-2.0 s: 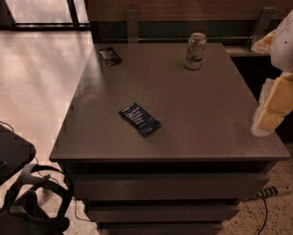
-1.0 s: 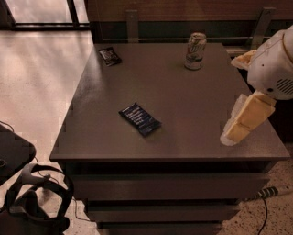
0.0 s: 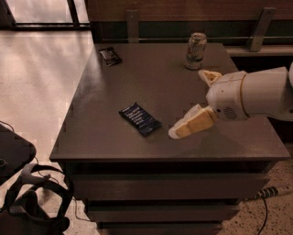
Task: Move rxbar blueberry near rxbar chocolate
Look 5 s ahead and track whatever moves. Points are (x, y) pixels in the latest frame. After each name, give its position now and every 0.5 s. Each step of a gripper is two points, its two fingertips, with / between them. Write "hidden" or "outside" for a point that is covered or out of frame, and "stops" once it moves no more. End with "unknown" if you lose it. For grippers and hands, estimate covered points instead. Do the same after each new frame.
blue RXBAR blueberry bar: (140, 119) (140, 119) (140, 119) (140, 119) (140, 119) (140, 119) (140, 119) (140, 119) (140, 119) (140, 119) (134, 120)
robot gripper: (172, 134)/(200, 73) (161, 132)/(195, 74) (155, 135)/(191, 78) (148, 139)/(184, 85) (141, 141)/(177, 91) (135, 144)/(170, 96) (132, 145)/(167, 98) (129, 146)/(164, 100) (129, 146)/(162, 101) (128, 144)/(152, 107) (129, 137)/(144, 114)

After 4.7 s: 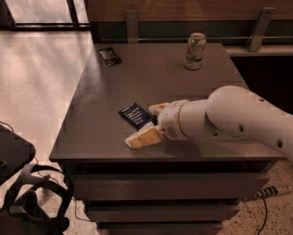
blue RXBAR blueberry bar: (140, 119) (131, 121) (127, 120) (134, 115) (140, 106) (141, 91) (134, 69) (129, 41) (128, 38) (127, 35) (127, 34)
robot gripper: (128, 143)/(150, 108) (129, 134)/(141, 117) (131, 128)/(139, 118) (140, 120)/(143, 115) (141, 102)/(144, 98) (138, 78)/(141, 73) (131, 49)/(134, 45) (127, 17)/(129, 13) (126, 16)/(128, 11) (125, 15)/(127, 11) (124, 17)/(126, 13)

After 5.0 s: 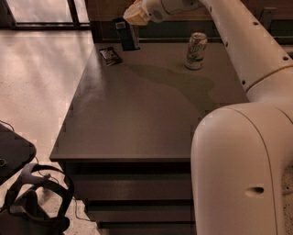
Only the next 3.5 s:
blue RXBAR blueberry bar: (127, 34) (128, 36) (128, 37) (130, 46) (133, 56) (134, 62) stops
robot gripper: (124, 17)/(126, 13) (124, 19)/(126, 15) (125, 21)/(126, 17) (123, 30)/(130, 10) (122, 40)/(133, 4) (127, 43)/(142, 0) (141, 34)/(160, 0) (157, 25)/(179, 0)

